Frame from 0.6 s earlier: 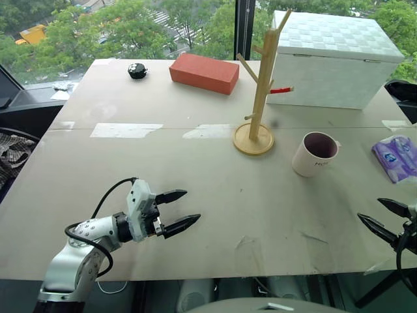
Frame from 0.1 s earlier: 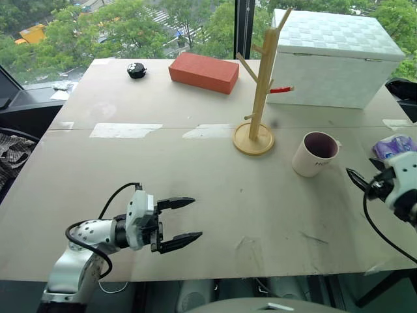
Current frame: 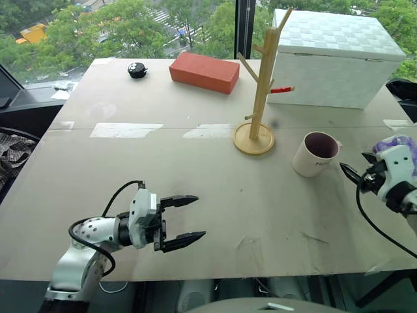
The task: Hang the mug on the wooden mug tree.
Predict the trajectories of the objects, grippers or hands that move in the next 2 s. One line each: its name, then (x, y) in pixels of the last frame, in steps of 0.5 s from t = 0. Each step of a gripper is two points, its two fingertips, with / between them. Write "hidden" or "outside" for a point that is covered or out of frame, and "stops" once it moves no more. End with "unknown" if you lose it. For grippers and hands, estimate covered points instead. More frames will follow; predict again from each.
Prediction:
pale pink mug: (315, 154) (316, 150) (316, 145) (309, 125) (284, 106)
left gripper: (199, 198)/(206, 232) (201, 183)/(212, 215) (203, 167)/(219, 197) (196, 150)/(217, 178) (190, 156)/(213, 185)
right gripper: (339, 163)/(362, 153) (337, 153)/(352, 145) (335, 143)/(343, 138) (324, 117)/(328, 112) (292, 93)/(294, 88)

